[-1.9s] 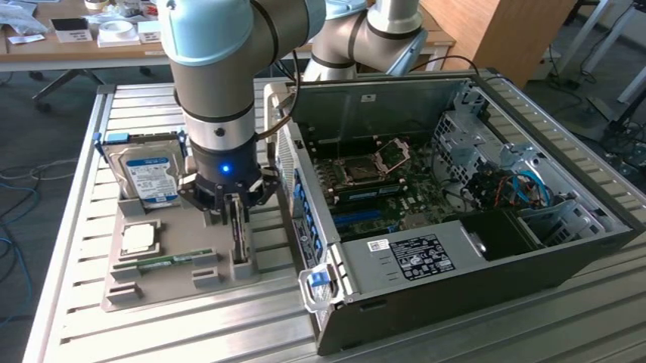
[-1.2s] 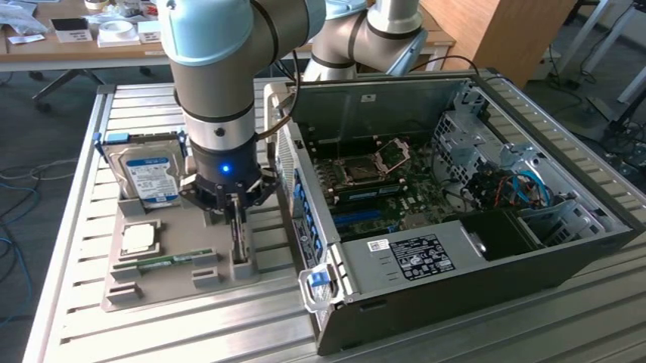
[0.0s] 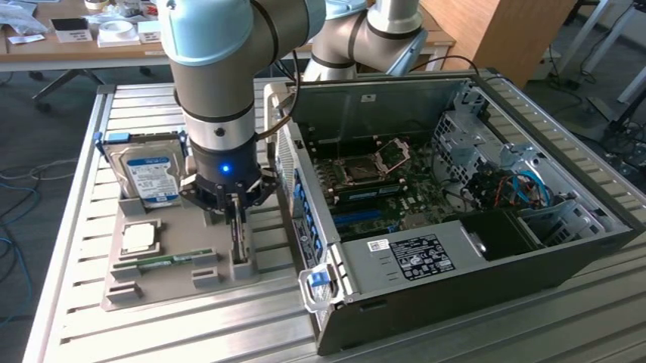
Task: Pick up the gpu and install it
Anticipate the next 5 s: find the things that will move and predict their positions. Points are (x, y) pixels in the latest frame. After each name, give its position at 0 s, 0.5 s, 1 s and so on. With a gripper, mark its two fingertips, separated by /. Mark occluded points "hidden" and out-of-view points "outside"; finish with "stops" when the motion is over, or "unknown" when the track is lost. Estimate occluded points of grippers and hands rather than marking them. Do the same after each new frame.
graphics card: (238, 227) (238, 227) (238, 227) (238, 227) (238, 227) (238, 226) (238, 224) (237, 222) (236, 217) (235, 212) (234, 206)
gripper: (243, 219)/(231, 220) (243, 219)/(231, 220) (243, 219)/(231, 220) (243, 219)/(231, 220) (243, 219)/(231, 220) (243, 219)/(231, 220) (242, 217)/(231, 219) (242, 215)/(231, 216) (242, 211)/(230, 212) (241, 205)/(229, 207) (240, 199)/(228, 200)

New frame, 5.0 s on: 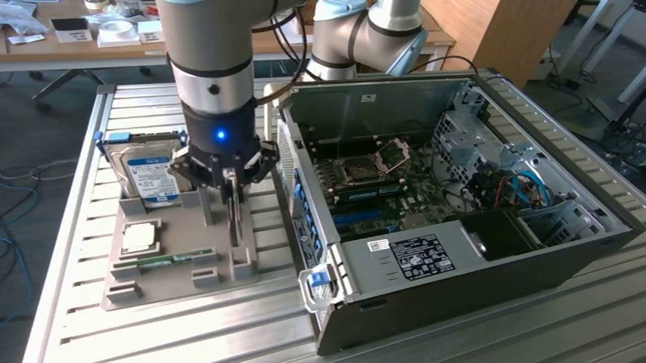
graphics card: (234, 206) (233, 200) (233, 194) (232, 189) (231, 184) (231, 184) (231, 184) (231, 181) (230, 177) (229, 169) (228, 159)
gripper: (240, 199)/(228, 200) (240, 193)/(227, 194) (239, 188)/(226, 189) (238, 182)/(226, 183) (238, 178)/(225, 179) (238, 178)/(225, 179) (238, 178)/(225, 179) (238, 176)/(225, 177) (237, 171)/(224, 172) (236, 163)/(223, 164) (235, 153)/(221, 154)

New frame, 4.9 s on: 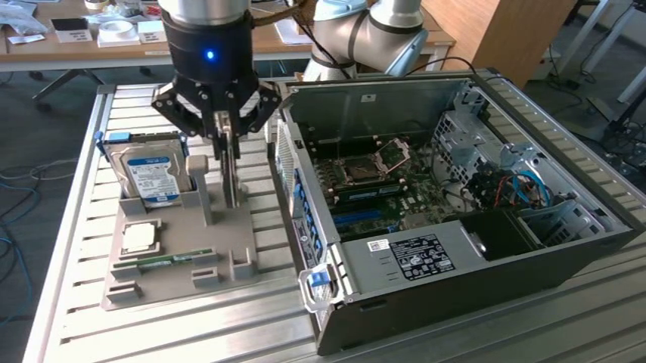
graphics card: (228, 161) (227, 152) (226, 144) (225, 137) (225, 136) (226, 134) (230, 131) (234, 128) (248, 126) (264, 124) (281, 122)
gripper: (235, 155)/(221, 156) (234, 146)/(220, 147) (233, 138)/(219, 139) (233, 132)/(218, 132) (233, 131)/(218, 132) (233, 129)/(218, 130) (235, 126)/(220, 127) (242, 124)/(227, 125) (254, 122)/(240, 123) (271, 121)/(257, 121) (287, 119)/(273, 120)

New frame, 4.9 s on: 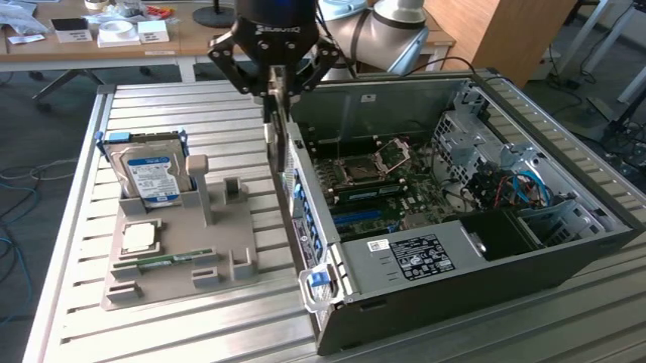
graphics card: (278, 122) (294, 120) (311, 119) (327, 117) (344, 115) (359, 113) (374, 111) (388, 110) (398, 108) (408, 107) (419, 106)
gripper: (284, 119)/(270, 120) (300, 117)/(286, 118) (315, 116)/(302, 117) (331, 114)/(318, 115) (347, 112)/(335, 113) (364, 111)/(351, 111) (377, 109)/(365, 110) (391, 108)/(379, 108) (404, 107)/(393, 107) (415, 106)/(403, 106) (425, 105)/(414, 105)

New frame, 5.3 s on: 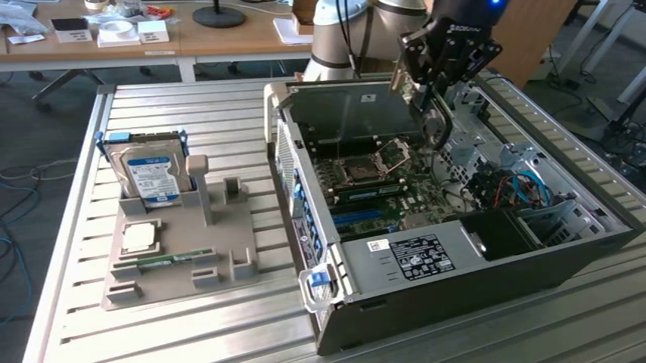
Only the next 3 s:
graphics card: (425, 105) (436, 103) (446, 102) (454, 100) (459, 99) stops
gripper: (432, 104)/(421, 104) (443, 103)/(433, 103) (454, 102)/(443, 102) (462, 101)/(451, 102) (467, 101)/(457, 101) stops

